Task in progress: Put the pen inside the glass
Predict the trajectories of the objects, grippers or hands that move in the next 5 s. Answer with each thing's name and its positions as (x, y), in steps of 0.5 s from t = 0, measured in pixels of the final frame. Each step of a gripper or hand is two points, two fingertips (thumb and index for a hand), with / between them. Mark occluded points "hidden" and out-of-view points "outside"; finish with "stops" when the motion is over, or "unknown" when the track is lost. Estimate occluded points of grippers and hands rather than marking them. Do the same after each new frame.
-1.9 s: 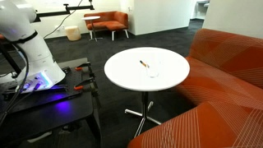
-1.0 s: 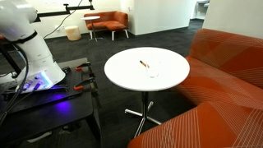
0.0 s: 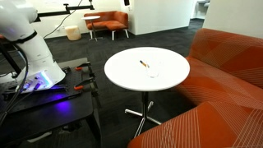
bin with pink liner: hidden hidden hidden hidden hidden (199, 27) (179, 30) (156, 34) hidden (101, 41) (74, 45)
human hand: outside outside outside outside outside outside (178, 16)/(180, 17) (155, 19)/(156, 21) outside (95, 26)/(97, 27) (66, 30)/(68, 31)
gripper: (128, 5)/(127, 5) (129, 5)/(129, 4) (128, 13)/(132, 11) (123, 22)/(130, 19) (121, 31)/(130, 27) (122, 32)/(132, 29) (124, 39)/(136, 36) (131, 46)/(142, 42) (136, 52)/(146, 48) (138, 58)/(148, 54) (138, 62)/(147, 58)

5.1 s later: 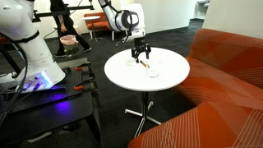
orange and black pen: (145, 65) (145, 65) (145, 65) (144, 60) (144, 56) (143, 50) (143, 46) (143, 44) (144, 43) (145, 41) (145, 38)
gripper: (139, 63)/(148, 59) (141, 65)/(150, 61) (145, 65)/(150, 63) (147, 64)/(149, 63) (144, 57)/(145, 56) (142, 51)/(144, 50) (142, 46)/(144, 45) (142, 43)/(144, 42) (144, 43)/(146, 42) (143, 41)/(146, 41) (145, 35)/(148, 34)

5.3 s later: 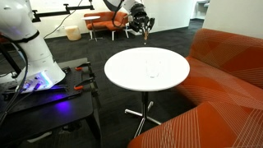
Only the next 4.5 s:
orange and black pen: (146, 37) (149, 38) (153, 39) (155, 44) (155, 47) (156, 51) (157, 54) (157, 59) (153, 66) (152, 67)
gripper: (145, 36)/(148, 36) (148, 38)/(151, 37) (153, 38)/(156, 37) (155, 43)/(157, 42) (155, 46)/(158, 46) (155, 51)/(158, 51) (157, 55)/(160, 54) (157, 56)/(160, 56) (154, 55)/(163, 54) (148, 40)/(163, 37)

